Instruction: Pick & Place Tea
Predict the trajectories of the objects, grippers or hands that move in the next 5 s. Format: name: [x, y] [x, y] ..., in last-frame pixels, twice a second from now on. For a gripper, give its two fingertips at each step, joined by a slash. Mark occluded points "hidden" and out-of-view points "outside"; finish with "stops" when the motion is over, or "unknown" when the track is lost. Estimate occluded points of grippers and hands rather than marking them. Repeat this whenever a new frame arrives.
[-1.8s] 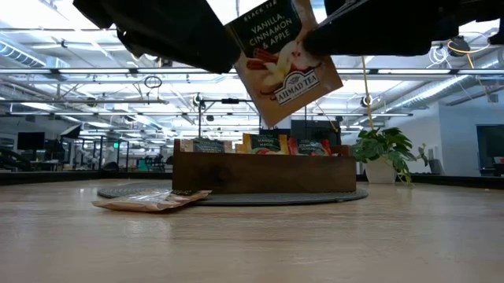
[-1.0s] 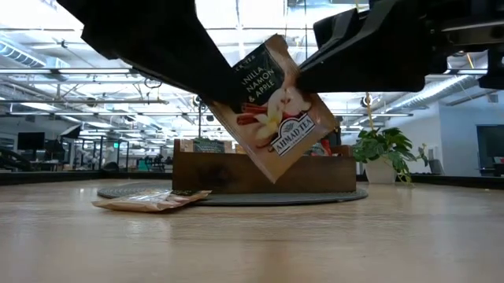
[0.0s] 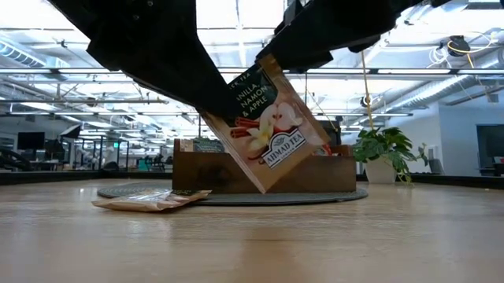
beige vanilla cinnamon apple tea packet: [265, 123] [265, 123] [262, 120] [223, 99] [216, 95] [219, 97] [220, 107] [211, 133] [210, 146] stops
left gripper: [239, 118]/[229, 118] [239, 117]/[230, 117] [238, 115]/[229, 115] [124, 91]/[115, 95] [98, 62]/[90, 68] [101, 34]/[94, 39] [102, 13]/[95, 19] [100, 14]/[93, 19] [99, 15]/[92, 20] [114, 23]/[106, 28] [125, 27]/[117, 32]
right gripper: [274, 60]/[257, 64] [261, 82]/[255, 77] [244, 83]/[242, 79] [209, 67]/[209, 64] [208, 68]/[209, 65] [216, 74]/[217, 71] [220, 85]/[222, 83] [212, 113]/[214, 111] [208, 122]/[210, 120] [211, 105]/[213, 102] [216, 108]/[219, 105]

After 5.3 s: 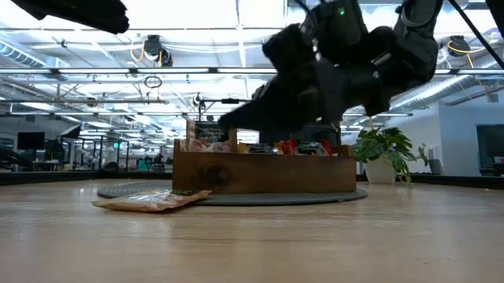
beige vanilla cinnamon apple tea packet: [212, 149] [211, 154] [210, 160] [209, 160] [209, 160] [208, 160] [199, 161] [190, 161] [184, 161] stops
beige tea packet: [153, 201] [153, 201] [153, 201] [153, 201] [153, 201] [152, 201] [148, 201] [145, 201] stops
wooden tea box: [265, 171] [265, 171] [265, 171] [265, 171] [265, 171] [263, 171] [253, 171] [243, 171] [235, 171] stops
yellow mango tea packet: [261, 165] [261, 165] [261, 165] [261, 165] [261, 165] [259, 165] [252, 165] [244, 165] [239, 165] stops
left gripper: [126, 25]/[118, 31] [152, 56]/[144, 62] [175, 88]/[167, 92] [184, 126]/[178, 127] [180, 164]/[174, 165] [188, 164]/[182, 164] [195, 156]/[188, 157] [201, 149]/[194, 150] [211, 138]/[204, 139] [231, 112]/[226, 116] [229, 104]/[222, 109]
right gripper: [220, 123]/[222, 119] [218, 138]/[221, 136] [230, 117]/[233, 114] [273, 84]/[275, 81] [354, 129]/[356, 127] [358, 152]/[360, 150] [355, 158]/[358, 155] [353, 163]/[355, 161] [369, 159]/[370, 157] [456, 117]/[455, 114] [496, 169]/[493, 152]

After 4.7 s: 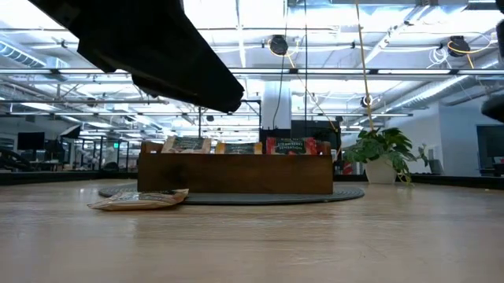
red strawberry tea packet: hidden [495, 215] [373, 211] [367, 212] [360, 213] [356, 213] [356, 213] [347, 211] [337, 213] [335, 211] [333, 205]
left gripper: [238, 105]/[232, 109] [223, 104]/[215, 108] [240, 118]/[232, 123] [250, 137]/[243, 143] [261, 155]/[253, 163] [276, 160]/[267, 169] [283, 167]/[273, 175] [283, 167]/[273, 176] [310, 190]/[301, 194] [313, 206]/[305, 207] [307, 209]/[300, 209]
right gripper: [484, 112]/[481, 108] [502, 206]/[500, 181] [380, 204]/[377, 197] [398, 208]/[393, 197] [415, 212]/[409, 197] [402, 192]/[397, 179] [417, 184]/[411, 167] [396, 211]/[396, 193] [403, 172]/[396, 159] [388, 171]/[389, 160] [381, 197]/[380, 189]

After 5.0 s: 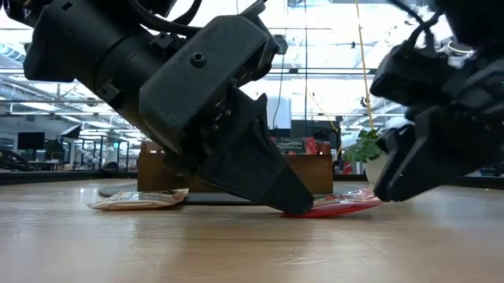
red strawberry tea packet: [333, 205] [333, 205] [333, 205] [333, 206] [337, 199] [342, 187] [328, 140] [300, 129] [293, 139] [296, 149] [297, 149]
left gripper: [307, 209]/[300, 209] [307, 209]/[300, 209] [307, 209]/[300, 209] [308, 209]/[301, 209] [306, 210]/[299, 210] [300, 209]/[296, 209] [257, 222]/[265, 214] [239, 230]/[251, 219] [232, 233]/[246, 221] [230, 234]/[246, 221] [218, 230]/[233, 217]
right gripper: [381, 197]/[380, 189] [362, 192]/[391, 193] [349, 190]/[399, 196] [355, 195]/[399, 196] [367, 191]/[385, 187] [376, 176]/[371, 170] [358, 122]/[355, 117] [319, 113]/[320, 109] [307, 123]/[308, 120] [309, 132]/[309, 127] [304, 111]/[303, 107]

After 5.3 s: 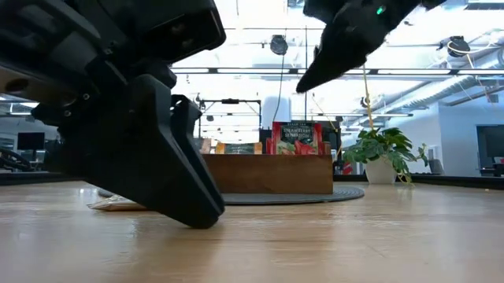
beige tea packet: [142, 200] [142, 200] [142, 200] [142, 200] [157, 201] [159, 211] [149, 216] [149, 215] [184, 214] [184, 214] [180, 213]
red strawberry tea packet: [297, 149] [297, 149] [295, 163] [291, 160] [291, 160] [292, 160] [293, 160] [293, 160] hidden [299, 157] hidden
left gripper: [206, 226]/[220, 211] [184, 205]/[198, 195] [181, 135]/[187, 130] [129, 152]/[136, 146] [161, 208]/[169, 200] [158, 217]/[171, 204] [134, 216]/[154, 199] [101, 186]/[122, 172] [111, 231]/[132, 213] [114, 158]/[128, 151] [172, 180]/[180, 175]
right gripper: [299, 90]/[298, 88] [308, 117]/[306, 114] [298, 148]/[299, 145] [291, 78]/[288, 74] [328, 108]/[324, 101] [329, 143]/[324, 134] [279, 171]/[287, 166] [232, 184]/[287, 192] [226, 168]/[283, 193] [269, 179]/[288, 195] [214, 219]/[208, 208]

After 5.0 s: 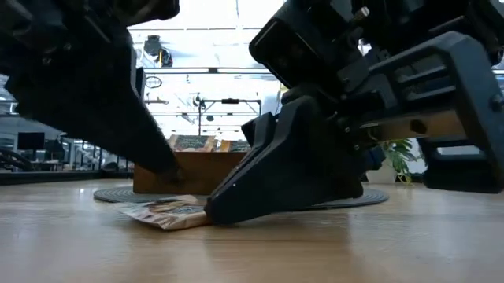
left gripper: [172, 180]/[180, 175] [158, 173]/[168, 165] [135, 168]/[145, 161] [138, 159]/[145, 152] [148, 158]/[153, 153] [150, 164]/[155, 159] [125, 157]/[131, 152] [98, 163]/[104, 158] [115, 163]/[121, 159] [132, 163]/[138, 159] [150, 164]/[155, 160]
right gripper: [214, 219]/[208, 208] [290, 155]/[287, 150] [316, 161]/[313, 157] [311, 167]/[308, 163] [310, 168]/[307, 164] [313, 170]/[310, 165] [328, 153]/[326, 150] [364, 132]/[363, 129] [358, 144]/[358, 140] [353, 155]/[352, 151] [347, 167]/[346, 163]

